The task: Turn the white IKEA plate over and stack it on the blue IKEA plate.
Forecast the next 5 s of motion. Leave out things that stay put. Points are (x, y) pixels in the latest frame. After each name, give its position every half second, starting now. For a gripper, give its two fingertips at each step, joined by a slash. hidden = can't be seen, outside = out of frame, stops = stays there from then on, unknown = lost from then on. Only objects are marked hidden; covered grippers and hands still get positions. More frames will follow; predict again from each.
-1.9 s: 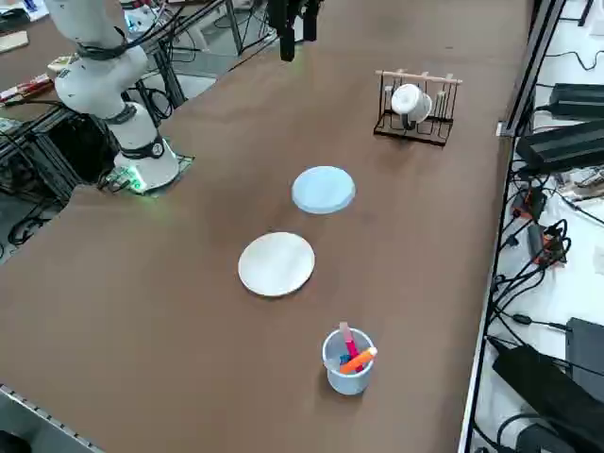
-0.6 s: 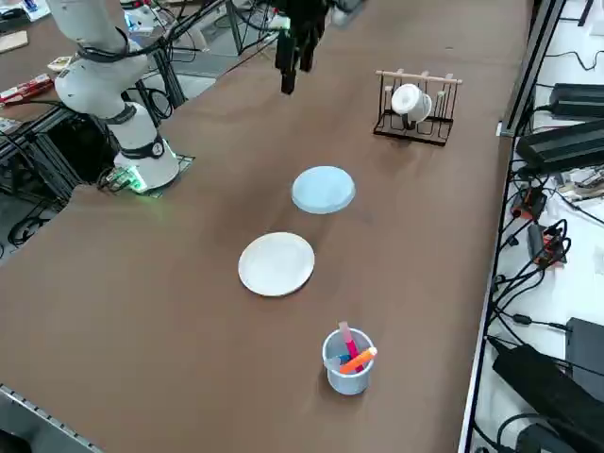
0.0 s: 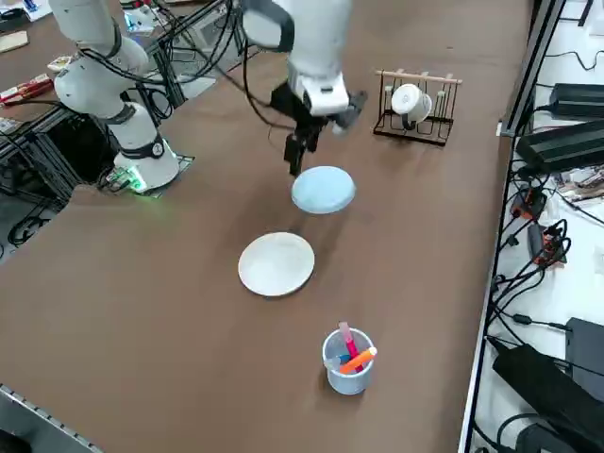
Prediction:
white plate: (277, 264) (277, 264) (277, 264) (276, 263) (275, 262) (289, 223) (307, 187) (329, 152) (351, 117) (350, 117) (341, 129)
gripper: (295, 174)/(312, 151) (284, 228)/(299, 204) (280, 246)/(294, 222) (284, 245)/(290, 234) (288, 239)/(289, 236) (294, 210)/(296, 207) (318, 126)/(319, 125) (343, 78)/(343, 76) (351, 75)/(350, 73) (339, 90)/(339, 89) (329, 108)/(329, 106)

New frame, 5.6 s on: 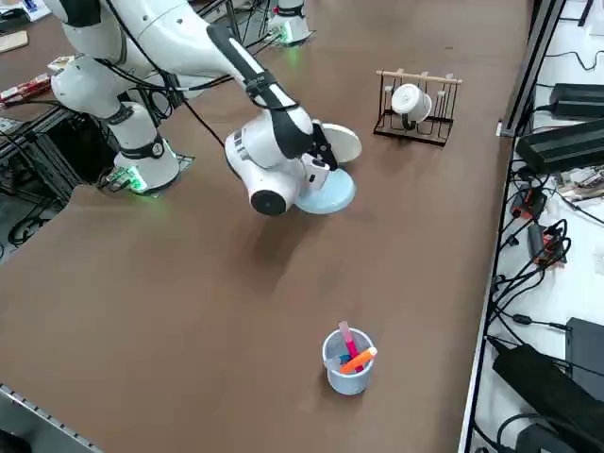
white plate: (329, 143) (326, 147) (324, 154) (325, 164) (327, 178) stops
gripper: (311, 128)/(311, 128) (305, 135)/(305, 134) (303, 147)/(302, 145) (303, 161)/(299, 154) (306, 183)/(290, 155) (300, 196)/(283, 167) (299, 204)/(289, 169) (319, 200)/(325, 167) (325, 202)/(338, 176) (315, 206)/(328, 181) (305, 213)/(319, 190)

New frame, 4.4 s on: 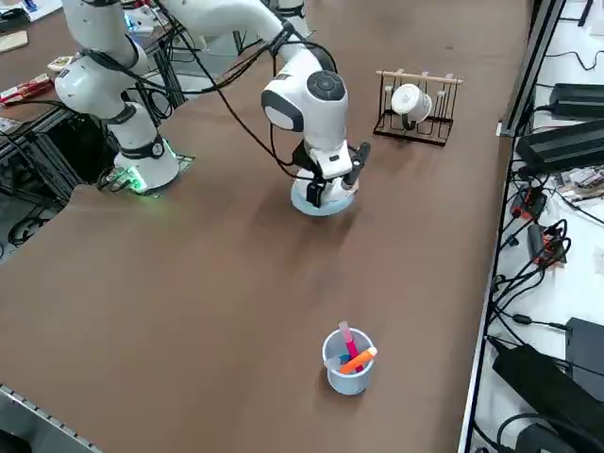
gripper: (318, 206)/(331, 182) (307, 211)/(320, 187) (305, 216)/(319, 192) (306, 216)/(319, 192) (307, 216)/(320, 192) (311, 212)/(324, 188) (311, 210)/(324, 187) (309, 214)/(322, 191) (301, 227)/(314, 204) (309, 215)/(322, 191) (311, 147)/(326, 122)

